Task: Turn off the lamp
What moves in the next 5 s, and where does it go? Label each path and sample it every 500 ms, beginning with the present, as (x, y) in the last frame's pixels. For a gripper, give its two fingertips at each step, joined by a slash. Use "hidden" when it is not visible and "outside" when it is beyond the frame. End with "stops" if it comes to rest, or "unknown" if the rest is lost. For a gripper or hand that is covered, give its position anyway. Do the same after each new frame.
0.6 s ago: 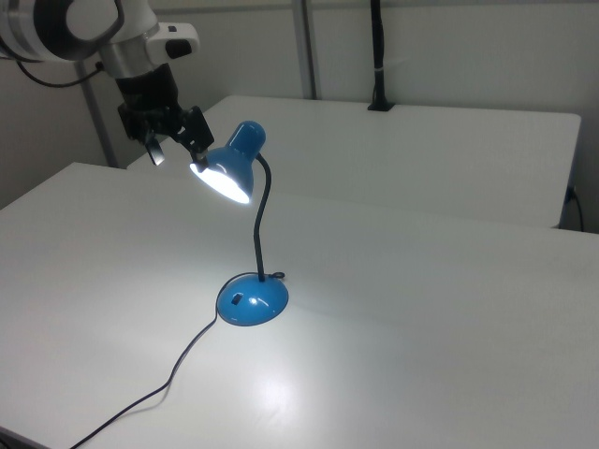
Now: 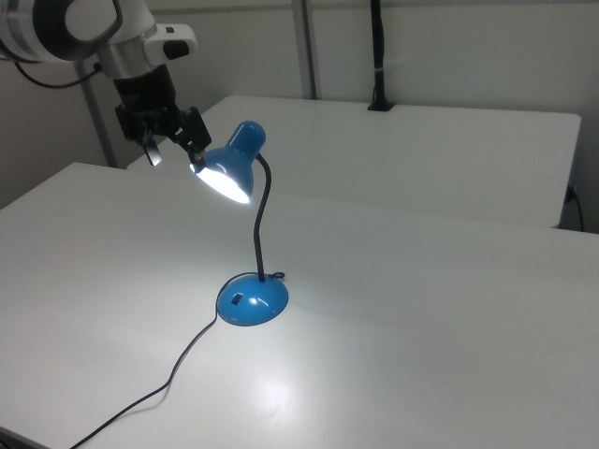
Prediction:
gripper: (201, 170)/(160, 163) (200, 171)/(160, 164) (188, 189)/(134, 194) (172, 237)/(152, 239) (191, 281)/(190, 281) (206, 291)/(206, 291) (209, 299)/(209, 299) (218, 300)/(218, 299) (229, 301)/(229, 301) (236, 303)/(235, 303) (237, 304)/(237, 304)

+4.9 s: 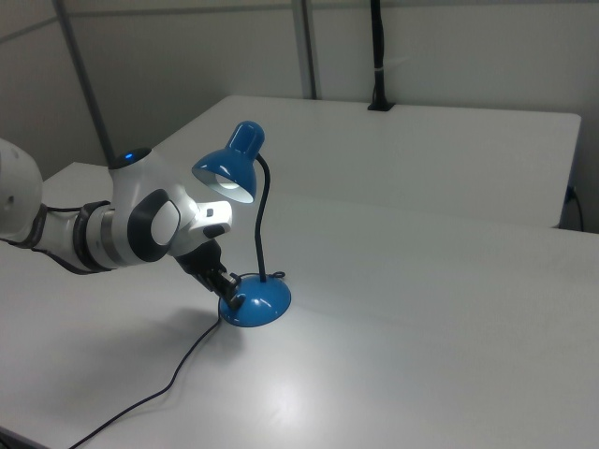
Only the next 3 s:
gripper: (237, 305)/(237, 305) (238, 304)/(238, 304) (238, 306)/(238, 305) (226, 335)/(226, 334) (190, 296)/(171, 298) (161, 226)/(127, 223) (198, 185)/(160, 177)

